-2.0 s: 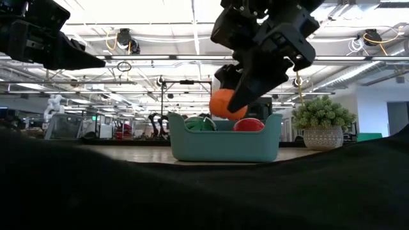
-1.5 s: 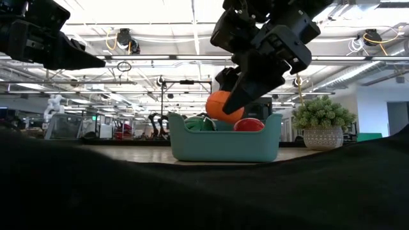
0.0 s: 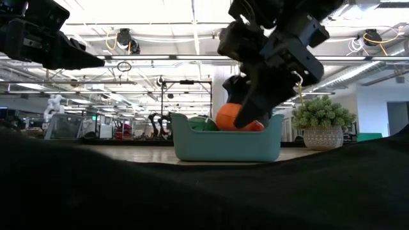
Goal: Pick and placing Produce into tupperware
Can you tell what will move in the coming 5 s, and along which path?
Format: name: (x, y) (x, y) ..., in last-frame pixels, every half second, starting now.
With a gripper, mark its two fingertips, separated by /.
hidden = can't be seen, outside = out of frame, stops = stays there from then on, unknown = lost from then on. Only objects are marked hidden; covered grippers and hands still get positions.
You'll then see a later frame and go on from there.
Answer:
orange toy fruit: (234, 119) (234, 123) (233, 122) (233, 123) (232, 125) (228, 130) (224, 136) stops
robot's left gripper: (104, 64)/(103, 63) (104, 64)/(103, 63) (104, 64)/(103, 63) (104, 63)/(104, 63) (104, 63)/(104, 63) (104, 63)/(104, 63) (104, 63)/(104, 63) (104, 63)/(104, 63) (104, 63)/(104, 63) (110, 48)/(109, 47) (111, 44)/(111, 44)
robot's right gripper: (233, 125)/(221, 127) (231, 127)/(220, 129) (231, 127)/(220, 130) (232, 127)/(222, 131) (232, 128)/(222, 132) (228, 125)/(220, 130) (226, 124)/(219, 127) (224, 103)/(218, 107) (221, 76)/(219, 77) (220, 44)/(220, 44) (268, 21)/(268, 21)

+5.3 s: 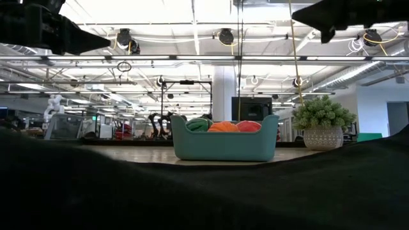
robot's left gripper: (110, 43)/(110, 43) (109, 44)/(108, 44) (108, 53)/(107, 53) (112, 63)/(112, 63) (143, 80)/(143, 80) (179, 108)/(179, 108) (194, 120)/(194, 121) (193, 122)/(193, 122) stops
robot's right gripper: (294, 16)/(294, 16) (306, 32)/(306, 32) (307, 41)/(307, 41) (308, 43)/(308, 43) (308, 44)/(308, 44) (308, 47)/(308, 47) stops

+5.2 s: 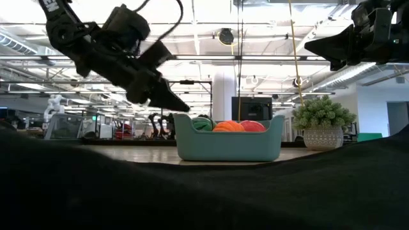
robot's left gripper: (192, 111)/(192, 111) (158, 65)/(158, 65) (133, 40)/(133, 40) (121, 31)/(121, 31) (105, 11)/(105, 11) (93, 2)/(93, 2) (93, 4)/(93, 4) (96, 17)/(96, 17) (94, 22)/(94, 22) (87, 41)/(87, 41) (85, 48)/(85, 48)
robot's right gripper: (308, 49)/(308, 49) (311, 43)/(311, 43) (325, 28)/(325, 28) (328, 31)/(328, 31) (330, 25)/(330, 25) (334, 18)/(334, 18) (334, 19)/(334, 19) (334, 19)/(334, 19) (333, 26)/(333, 26) (332, 28)/(332, 28) (330, 40)/(330, 40)

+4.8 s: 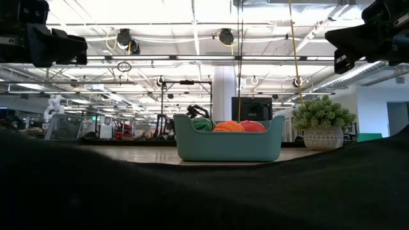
robot's right gripper: (330, 40)/(330, 40) (330, 39)/(330, 39) (331, 32)/(331, 32) stops

